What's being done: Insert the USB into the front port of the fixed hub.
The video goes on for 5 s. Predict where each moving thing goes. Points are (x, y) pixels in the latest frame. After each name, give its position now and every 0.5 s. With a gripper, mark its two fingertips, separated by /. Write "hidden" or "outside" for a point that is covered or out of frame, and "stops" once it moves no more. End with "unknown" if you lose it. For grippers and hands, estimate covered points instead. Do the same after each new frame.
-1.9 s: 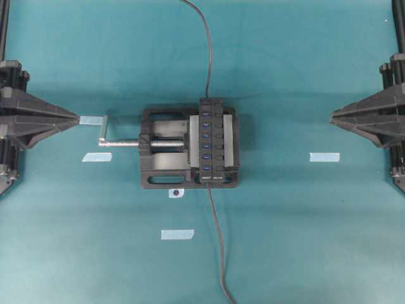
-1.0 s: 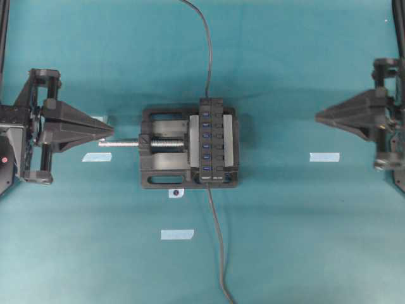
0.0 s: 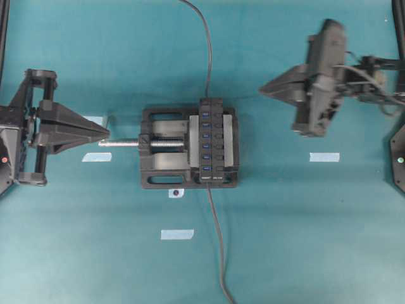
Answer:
black USB plug with cable: (206, 102) (206, 102) (206, 102) (206, 102) (206, 102) (206, 102) (206, 101) (204, 99) (200, 98) (201, 118) (203, 137)
robot's left gripper: (113, 135)/(112, 137) (105, 133)/(105, 135) (100, 133)/(100, 135) (96, 133)/(96, 135) (96, 134)/(96, 136) (93, 133)/(92, 135) (91, 133)/(91, 135) (86, 132)/(86, 134) (83, 132)/(83, 133) stops
robot's right gripper: (261, 90)/(261, 90) (231, 92)/(231, 92) (220, 93)/(220, 93) (214, 103)/(217, 85) (200, 115)/(205, 81) (198, 114)/(203, 83) (202, 101)/(203, 97) (199, 99)/(200, 95) (196, 100)/(197, 96) (200, 124)/(201, 119) (200, 137)/(201, 132)

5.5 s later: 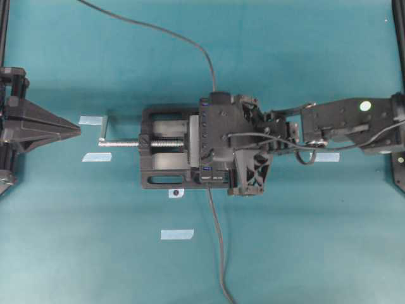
robot's right gripper: (202, 160)/(202, 156) (203, 166)/(203, 162) (204, 167)/(204, 163) (203, 168)/(202, 163) (202, 168)/(202, 164) (204, 167)/(204, 163) (208, 165)/(208, 161) (211, 166)/(211, 162) (204, 166)/(204, 162) (205, 168)/(205, 164) (207, 170)/(207, 166)

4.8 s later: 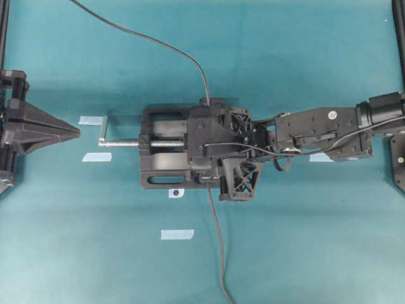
robot's right gripper: (207, 170)/(207, 166) (207, 170)/(207, 166) (206, 170)/(206, 166) (204, 174)/(203, 163) (205, 183)/(207, 148) (206, 183)/(207, 148) (207, 179)/(209, 144) (212, 178)/(214, 143) (215, 178)/(217, 142) (211, 176)/(212, 140) (214, 175)/(216, 139)

